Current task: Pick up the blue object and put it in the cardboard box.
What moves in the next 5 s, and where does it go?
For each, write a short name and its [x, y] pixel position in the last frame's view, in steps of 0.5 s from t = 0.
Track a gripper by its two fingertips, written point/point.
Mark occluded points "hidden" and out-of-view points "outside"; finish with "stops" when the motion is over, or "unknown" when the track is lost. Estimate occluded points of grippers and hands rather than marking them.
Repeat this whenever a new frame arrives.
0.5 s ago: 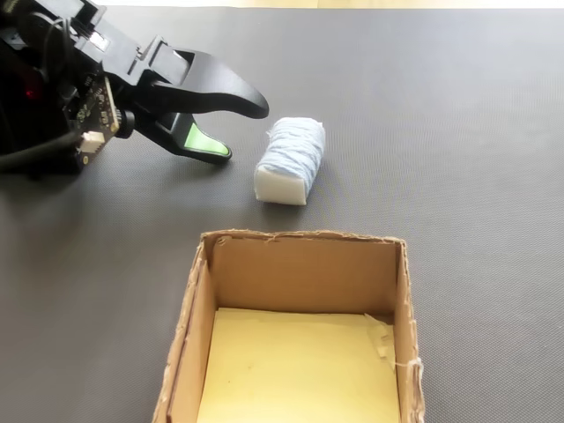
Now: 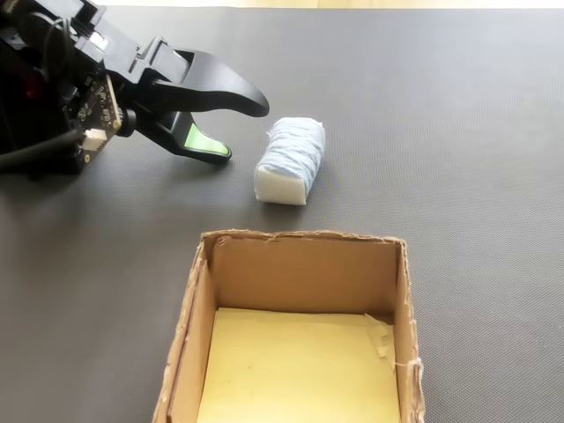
blue yarn-wrapped block: [290, 160] [290, 160] [290, 160] [290, 160] [290, 160] [290, 160] [290, 160] [290, 160] [291, 162] [287, 152] [282, 140]
black robot gripper: [266, 110]/[228, 156] [266, 110]/[228, 156] [266, 110]/[228, 156] [266, 111]/[228, 157] [265, 118]/[227, 162] [273, 117]/[229, 157] [290, 120]/[236, 152] [317, 138]/[255, 160] [328, 157]/[267, 173] [323, 150]/[265, 165] [313, 135]/[260, 152]

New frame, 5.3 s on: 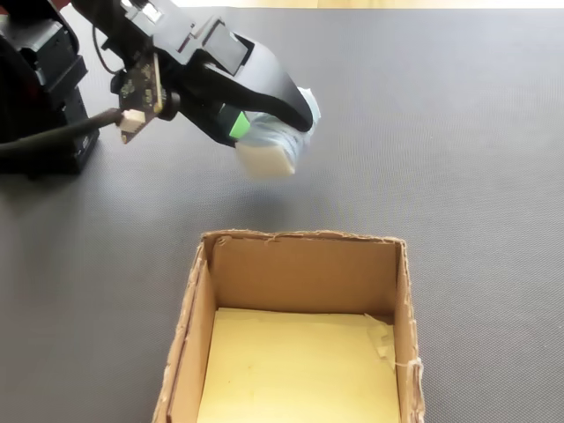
blue yarn-wrapped block: [279, 132] [274, 101] [262, 111] [255, 146] [277, 233] [299, 320] [312, 372] stops
black robot gripper: [307, 127]/[256, 145] [302, 89]/[251, 118] [286, 101]/[241, 133] [274, 127]/[237, 160] [291, 159]/[260, 195] [307, 191]/[284, 229] [319, 169]/[299, 214] [325, 67]/[299, 125] [312, 49]/[280, 106] [279, 98]/[241, 142] [267, 108]/[230, 153]

